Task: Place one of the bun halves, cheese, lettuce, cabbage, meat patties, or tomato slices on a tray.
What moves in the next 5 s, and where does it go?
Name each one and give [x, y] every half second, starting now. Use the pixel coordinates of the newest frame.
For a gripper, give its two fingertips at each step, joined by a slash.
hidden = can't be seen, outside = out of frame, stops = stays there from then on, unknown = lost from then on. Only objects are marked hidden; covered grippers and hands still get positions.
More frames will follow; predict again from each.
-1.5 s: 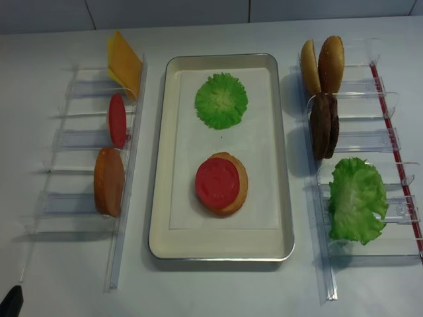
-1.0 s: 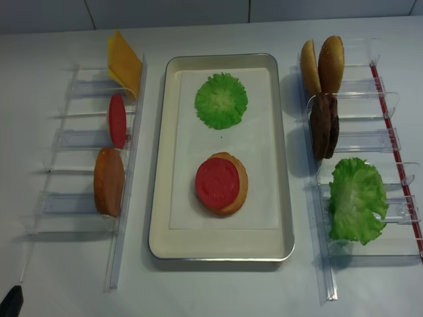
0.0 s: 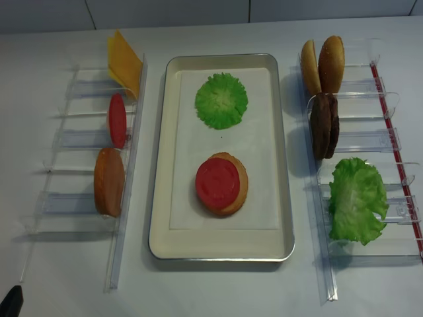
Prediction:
right gripper: outside outside [336, 116]/[338, 121] [325, 113]/[334, 115] [310, 109]/[329, 107] [307, 107]/[329, 105] [306, 105]/[328, 104] [303, 113]/[325, 111] [309, 117]/[326, 116] [313, 116]/[324, 116] [314, 115]/[324, 115]

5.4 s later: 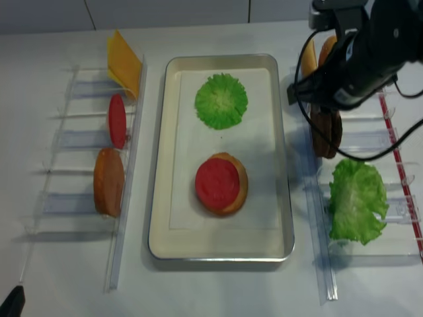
brown meat patty: [321, 124] [318, 115] [302, 100] [262, 139] [234, 161] [220, 168] [215, 173] [220, 168] [221, 173] [220, 169] [221, 166]
right gripper: [315, 109]/[325, 109] [312, 98]/[323, 98] [300, 79]/[309, 81] [265, 118]/[271, 123] [239, 140]/[244, 146] [226, 146]/[231, 153] [222, 151]/[226, 158] [227, 147]/[231, 153] [228, 152]/[232, 158] [227, 148]/[231, 155] [227, 145]/[231, 152]

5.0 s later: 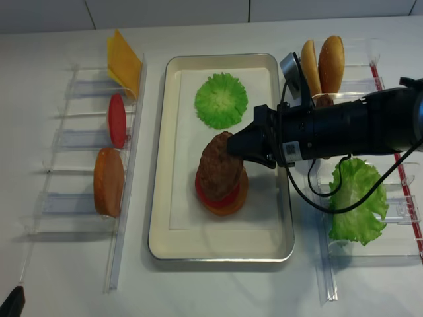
brown meat patty: [221, 166] [221, 167] [221, 168] [221, 169] [221, 170] [223, 175] [227, 180] stops
right gripper: [227, 145]/[231, 152] [227, 146]/[231, 153] [227, 147]/[231, 153] [227, 148]/[231, 154] [228, 149]/[232, 156] [225, 150]/[235, 163] [234, 167]/[241, 174] [251, 149]/[256, 155] [293, 107]/[298, 112] [378, 107]/[382, 114] outside

